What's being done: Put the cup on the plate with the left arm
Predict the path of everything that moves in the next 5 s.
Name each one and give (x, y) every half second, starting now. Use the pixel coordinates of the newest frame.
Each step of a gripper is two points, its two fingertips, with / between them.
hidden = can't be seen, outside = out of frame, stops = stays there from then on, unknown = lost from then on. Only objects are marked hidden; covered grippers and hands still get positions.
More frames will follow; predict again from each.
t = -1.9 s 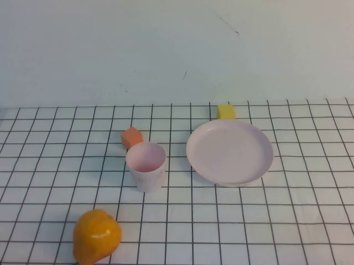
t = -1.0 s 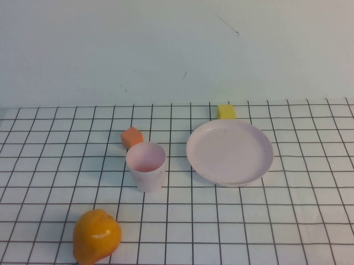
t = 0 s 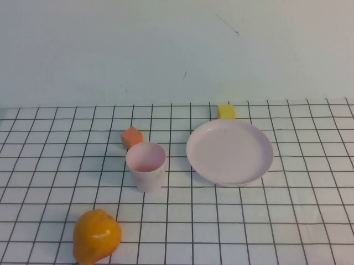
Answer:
pink cup: (147, 167) (147, 167) (147, 167) (147, 167) (147, 167) (148, 167) (178, 157) (227, 141) stops
robot's left gripper: outside outside (85, 136)/(87, 136) (118, 124)/(143, 133) (122, 138)/(143, 145) (133, 157)/(136, 159) (156, 135)/(157, 135) (215, 129)/(215, 129) (209, 128)/(221, 136) (185, 71)/(202, 84) outside

